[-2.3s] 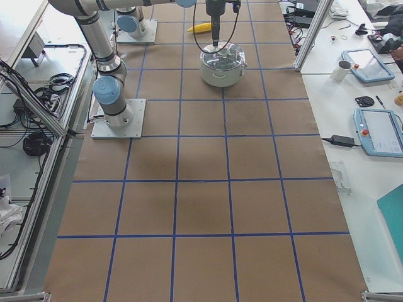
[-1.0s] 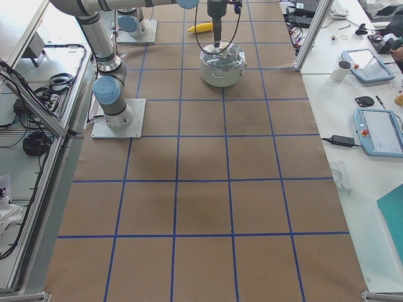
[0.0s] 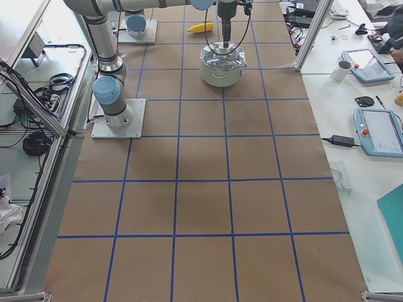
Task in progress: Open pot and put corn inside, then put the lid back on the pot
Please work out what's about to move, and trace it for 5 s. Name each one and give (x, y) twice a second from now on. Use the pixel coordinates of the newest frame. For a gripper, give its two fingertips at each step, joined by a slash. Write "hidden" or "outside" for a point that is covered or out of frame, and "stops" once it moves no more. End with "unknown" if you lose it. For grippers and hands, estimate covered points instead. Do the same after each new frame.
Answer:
glass pot lid: (223, 55) (223, 55) (223, 55) (223, 55) (223, 50) (223, 46) (221, 50) (219, 54) stops
yellow corn cob: (201, 28) (201, 28) (201, 28) (201, 28) (202, 27) (205, 26) (208, 20) (212, 14) stops
left gripper: outside outside (208, 29)/(208, 24) (208, 28)/(208, 24) (210, 28)/(209, 24) (211, 26)/(211, 22) (215, 20)/(214, 17) (218, 15)/(217, 11) stops

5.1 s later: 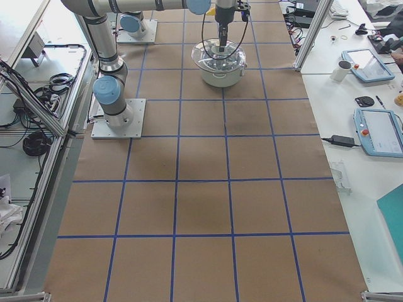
glass pot lid: (219, 55) (219, 55) (219, 55) (219, 55) (219, 55) (219, 56) (219, 56) (219, 56) (220, 57) (223, 56) (227, 50)
yellow corn cob: (213, 11) (215, 21) (217, 32) (221, 39) (223, 46) (223, 52) (224, 58) (224, 64) stops
right gripper: (222, 51)/(222, 48) (222, 51)/(222, 48) (222, 50)/(222, 48) (222, 51)/(222, 48) (222, 51)/(222, 49) (222, 51)/(222, 49) (222, 52)/(222, 49) (222, 52)/(222, 50) (223, 53)/(223, 50) (226, 52)/(226, 49) (229, 47)/(229, 44)
left gripper: (219, 12)/(218, 8) (221, 22)/(220, 18) (224, 32)/(223, 28) (227, 39)/(226, 36) (229, 46)/(228, 42) (229, 52)/(228, 48) (229, 54)/(229, 50) (229, 55)/(229, 49) (234, 46)/(233, 41) (239, 37)/(238, 32) outside

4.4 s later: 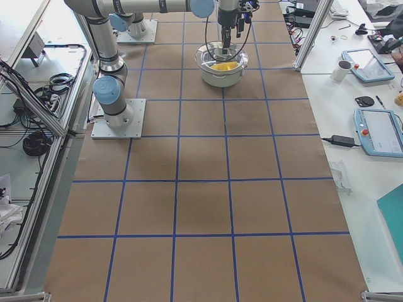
right gripper: (225, 53)/(225, 51) (228, 48)/(228, 45) (228, 48)/(228, 45) (226, 49)/(226, 46) (225, 50)/(225, 48) (225, 51)/(225, 48) (226, 51)/(226, 49) (226, 52)/(226, 49) (226, 52)/(226, 48) (225, 50)/(225, 45) (222, 44)/(222, 40)

